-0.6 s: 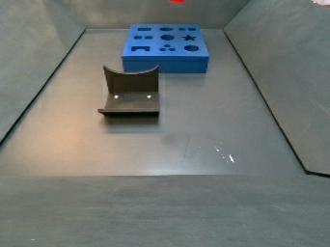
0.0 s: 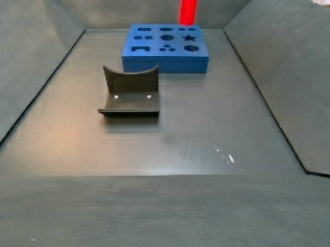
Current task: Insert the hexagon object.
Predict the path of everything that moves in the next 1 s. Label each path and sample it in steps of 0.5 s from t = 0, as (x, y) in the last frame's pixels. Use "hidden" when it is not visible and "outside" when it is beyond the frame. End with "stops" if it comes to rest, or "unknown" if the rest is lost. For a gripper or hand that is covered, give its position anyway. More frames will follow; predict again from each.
red hexagonal peg: (188, 12) (192, 20) (195, 24)

